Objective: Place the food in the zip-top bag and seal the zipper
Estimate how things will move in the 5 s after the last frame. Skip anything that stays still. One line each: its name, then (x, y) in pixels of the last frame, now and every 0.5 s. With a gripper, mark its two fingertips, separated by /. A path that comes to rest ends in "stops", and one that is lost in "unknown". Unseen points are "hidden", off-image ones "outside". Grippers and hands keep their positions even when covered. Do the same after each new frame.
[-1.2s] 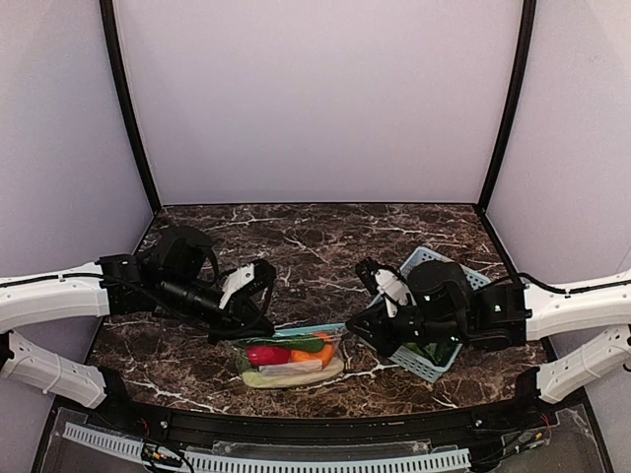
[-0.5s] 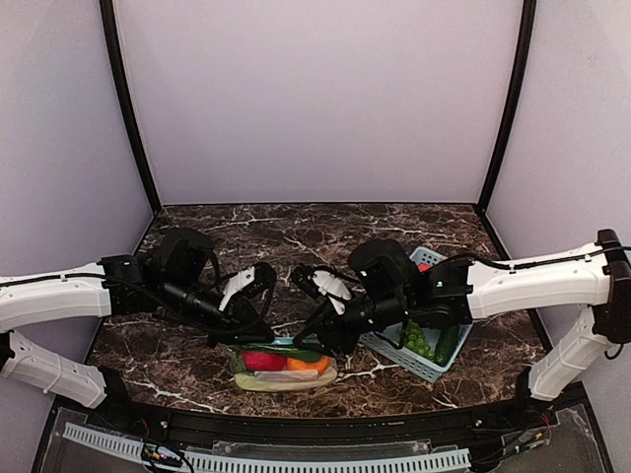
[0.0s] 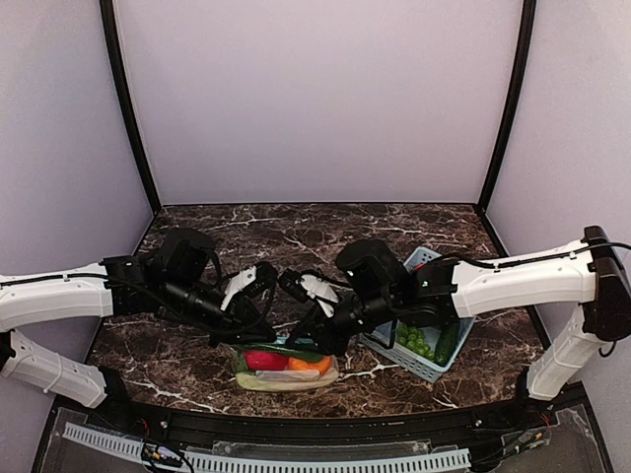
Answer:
clear zip-top bag of vegetables: (285, 364) (290, 365) (308, 366) (322, 366) (328, 364) (320, 356) (302, 345) (284, 334) (273, 321) (282, 315) (282, 317)
left gripper: (276, 340)/(276, 336) (277, 339)/(277, 335) (277, 339)/(277, 334) (277, 337)/(277, 333) (276, 335)/(276, 330) (264, 313)/(264, 308) (243, 277)/(242, 271) (221, 240)/(220, 234) (210, 248)/(209, 243) (199, 259)/(199, 254) (182, 256)/(182, 250)
right gripper: (287, 345)/(286, 341) (292, 341)/(292, 337) (309, 340)/(309, 335) (323, 339)/(323, 334) (330, 336)/(330, 331) (322, 329)/(321, 324) (303, 320)/(302, 314) (284, 310)/(283, 304) (278, 293)/(278, 288) (302, 283)/(297, 276) (372, 256)/(367, 248)

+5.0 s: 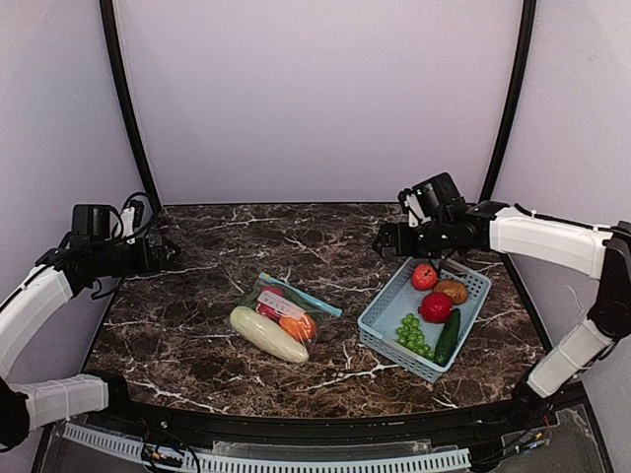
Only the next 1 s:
left gripper: (180, 255)/(180, 249) (150, 251)/(154, 236) (146, 256)/(150, 241)
right gripper: (378, 254)/(373, 245) (441, 253)/(435, 234) (455, 259)/(449, 239)

